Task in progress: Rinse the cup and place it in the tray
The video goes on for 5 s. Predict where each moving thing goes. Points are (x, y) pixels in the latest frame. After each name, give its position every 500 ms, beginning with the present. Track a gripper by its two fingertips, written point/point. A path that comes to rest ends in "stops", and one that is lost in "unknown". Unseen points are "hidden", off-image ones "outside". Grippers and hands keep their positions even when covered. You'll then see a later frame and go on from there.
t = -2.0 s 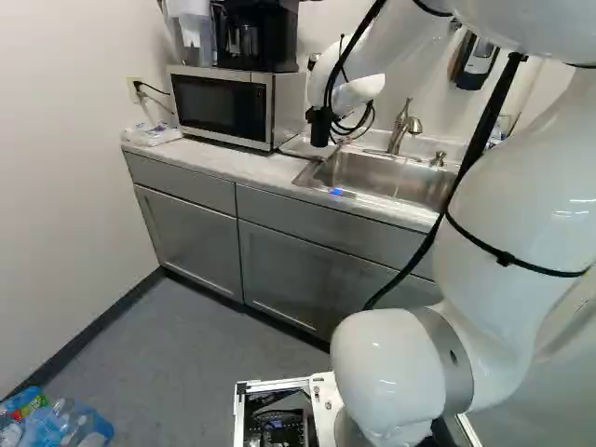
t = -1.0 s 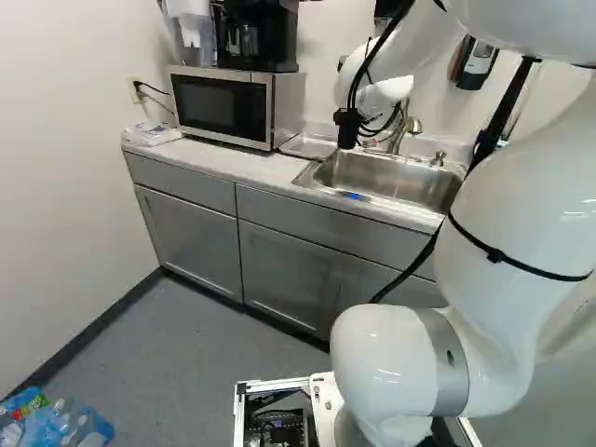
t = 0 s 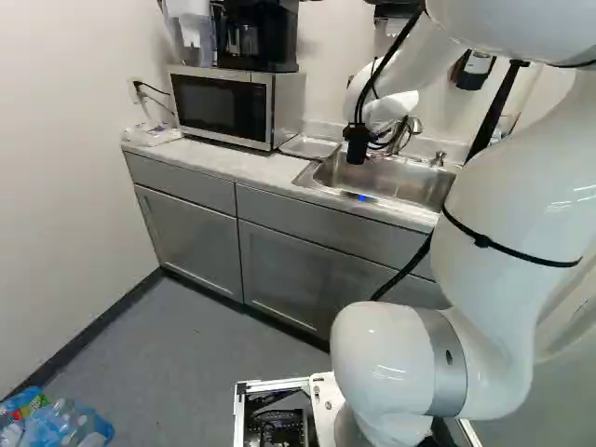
small cup: (379, 128) (380, 135) (385, 142) (388, 147) (391, 148) (402, 151) (412, 155) (418, 156) stops
robot gripper: (369, 126)/(389, 129) (370, 132)/(391, 136) (375, 140)/(395, 143) (378, 144)/(398, 147) (381, 145)/(402, 149) (392, 148)/(412, 152) (402, 151)/(423, 155) (407, 153)/(428, 156) stops

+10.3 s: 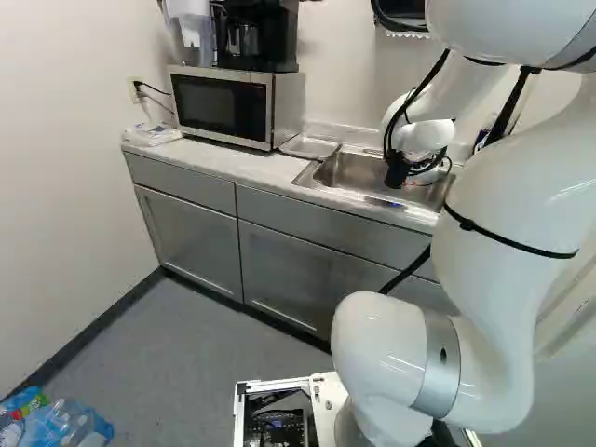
small cup: (420, 156) (420, 156) (420, 156) (420, 156) (420, 156) (419, 156) (415, 156) (408, 154) (394, 149) (386, 141) (388, 135)
robot gripper: (410, 153)/(430, 156) (410, 153)/(430, 156) (410, 153)/(430, 156) (410, 153)/(430, 156) (410, 153)/(430, 156) (408, 153)/(429, 156) (405, 152)/(426, 156) (398, 150)/(418, 154) (384, 145)/(405, 149) (376, 137)/(396, 141) (378, 132)/(399, 135)

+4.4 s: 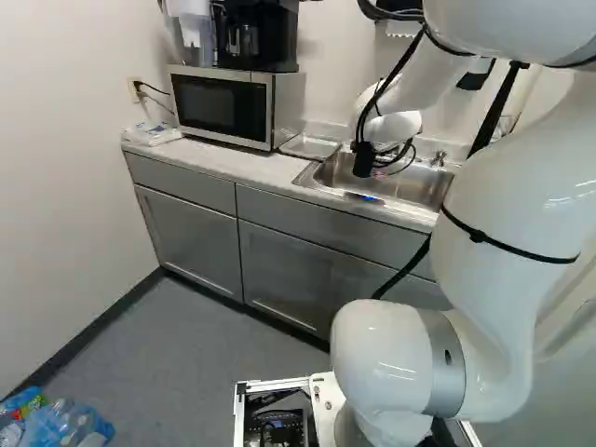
robot gripper: (375, 138)/(396, 142) (378, 133)/(398, 136) (379, 129)/(399, 133) (379, 128)/(399, 135) (381, 125)/(397, 137) (383, 123)/(396, 140) (386, 122)/(393, 141) (388, 121)/(390, 142) (391, 121)/(387, 142) stops

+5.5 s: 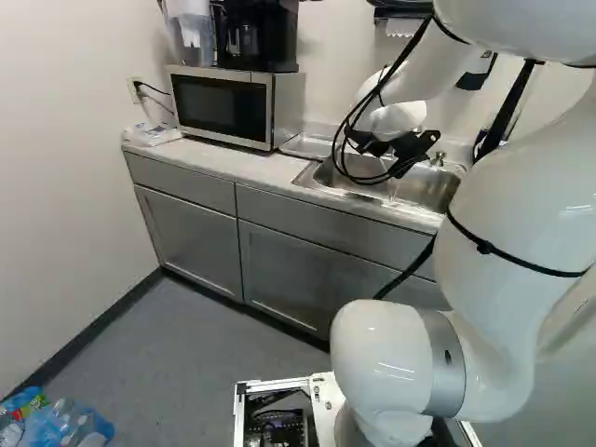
robot gripper: (397, 124)/(382, 139) (397, 124)/(382, 139) (395, 123)/(383, 140) (393, 122)/(386, 141) (391, 121)/(388, 142) (388, 121)/(390, 142) (385, 122)/(393, 141) (383, 124)/(396, 139) (381, 126)/(397, 137) stops

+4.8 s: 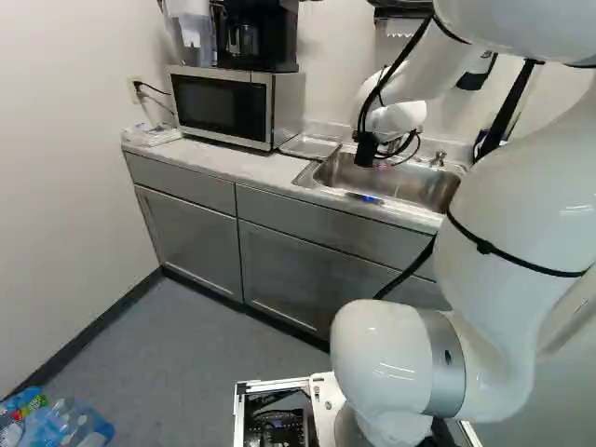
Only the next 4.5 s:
small cup: (389, 133) (389, 133) (387, 130) (375, 119) (362, 109) (349, 103) (339, 99) (337, 101) (335, 106) (333, 110)
robot gripper: (379, 129)/(399, 134) (379, 129)/(399, 133) (377, 126)/(397, 130) (365, 116)/(386, 120) (352, 106)/(373, 110) (339, 101)/(359, 104) (329, 96)/(349, 100) (327, 98)/(347, 102) (325, 104)/(345, 107) (323, 107)/(343, 111)

